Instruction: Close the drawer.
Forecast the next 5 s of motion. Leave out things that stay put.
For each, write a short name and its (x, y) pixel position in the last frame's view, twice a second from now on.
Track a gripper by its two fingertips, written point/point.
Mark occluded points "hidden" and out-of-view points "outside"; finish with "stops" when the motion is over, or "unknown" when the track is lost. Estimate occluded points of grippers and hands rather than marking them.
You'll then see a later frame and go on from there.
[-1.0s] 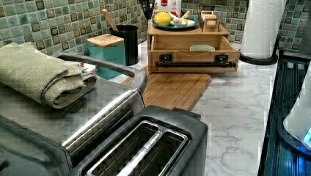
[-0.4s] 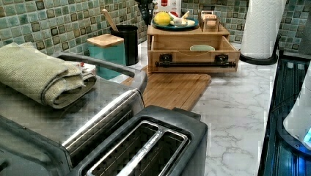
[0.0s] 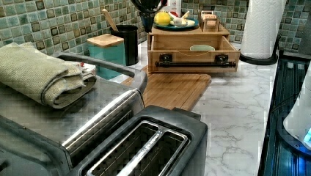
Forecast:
black robot gripper: (147, 33)/(149, 32) (161, 53)/(163, 51) (170, 60)/(173, 58) (173, 61)/(175, 60) (189, 74)/(191, 73) (194, 80)/(197, 79) (190, 78)/(193, 77) (198, 84)/(201, 83) (196, 82)/(199, 81) (193, 79)/(196, 78) (187, 75)/(189, 74)

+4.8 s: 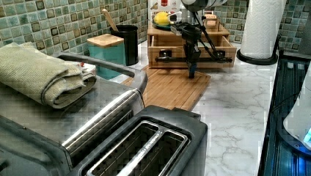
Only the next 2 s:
wooden drawer with black handle: (191, 52) (189, 48) (189, 47) (188, 45) (188, 44)
black robot gripper: (190, 78)/(193, 77) (183, 71)/(186, 70) (183, 63)/(186, 62) (184, 54)/(186, 53) (184, 49)/(186, 48)

